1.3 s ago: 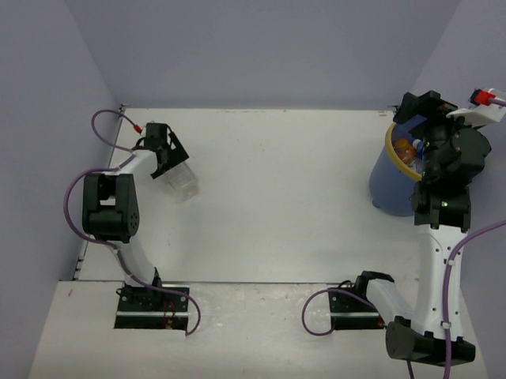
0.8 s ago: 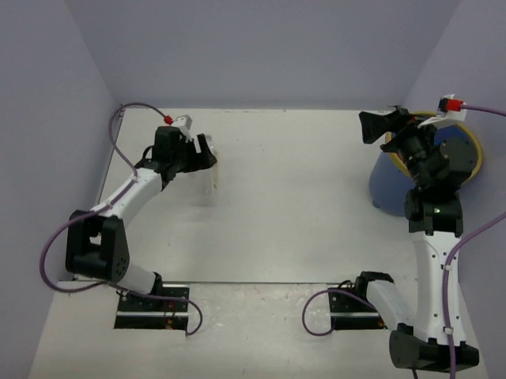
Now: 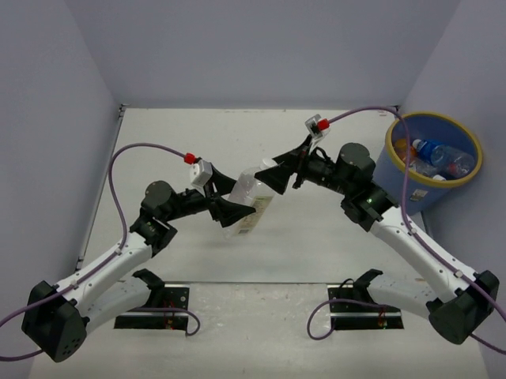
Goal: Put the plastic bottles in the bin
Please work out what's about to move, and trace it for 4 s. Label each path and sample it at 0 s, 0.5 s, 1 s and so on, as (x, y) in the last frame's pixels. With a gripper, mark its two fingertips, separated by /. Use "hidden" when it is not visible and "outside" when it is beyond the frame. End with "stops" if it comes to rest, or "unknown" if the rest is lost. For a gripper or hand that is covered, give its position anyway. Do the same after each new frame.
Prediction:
clear plastic bottle with white cap: (250, 199) (249, 205) (293, 176) (348, 139) (416, 115) (422, 144) (421, 147) hidden (421, 147)
robot's left gripper: (248, 187)/(255, 208) (247, 194)/(253, 214) (241, 181)/(253, 203) (209, 167)/(234, 174) (198, 173)/(226, 176) (193, 173)/(221, 174) (192, 172)/(220, 173) (185, 174)/(213, 171) (181, 190)/(208, 185)
robot's right gripper: (256, 174)/(271, 160) (243, 170)/(249, 165) (261, 156)/(270, 152) (362, 100)/(377, 103) (461, 71)/(477, 80) (448, 73)/(486, 95) (421, 71)/(460, 89) (315, 132)/(344, 135) (314, 186)/(339, 192)

